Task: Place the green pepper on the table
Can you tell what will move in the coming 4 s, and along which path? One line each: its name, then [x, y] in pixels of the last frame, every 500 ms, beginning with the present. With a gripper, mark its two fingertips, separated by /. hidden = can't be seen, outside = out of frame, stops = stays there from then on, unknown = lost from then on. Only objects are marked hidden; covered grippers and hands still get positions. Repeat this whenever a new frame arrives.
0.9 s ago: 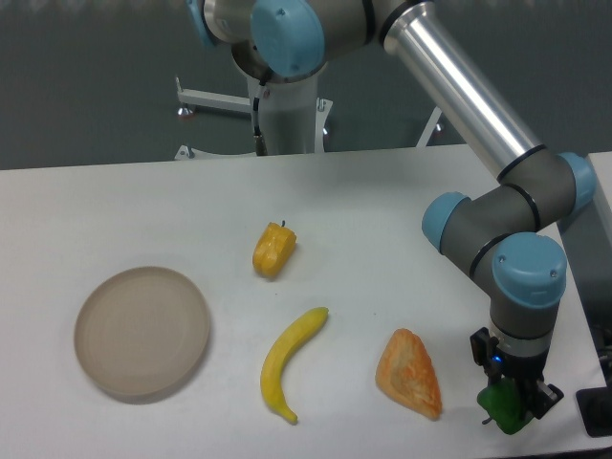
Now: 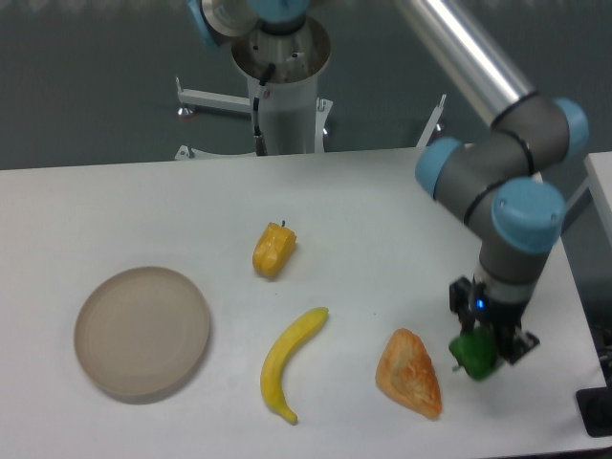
green bell pepper: [475, 353] [444, 275] [402, 239] [377, 243] [371, 251] [371, 255] [373, 257] [377, 258] [379, 259]
gripper: [487, 361]/[472, 347] [456, 275]/[443, 262] [410, 242]/[397, 230] [383, 247]/[371, 235] [380, 257]/[369, 245] [380, 259]/[369, 247] [397, 266]/[368, 234] [425, 268]/[390, 234] [475, 274]/[435, 239]

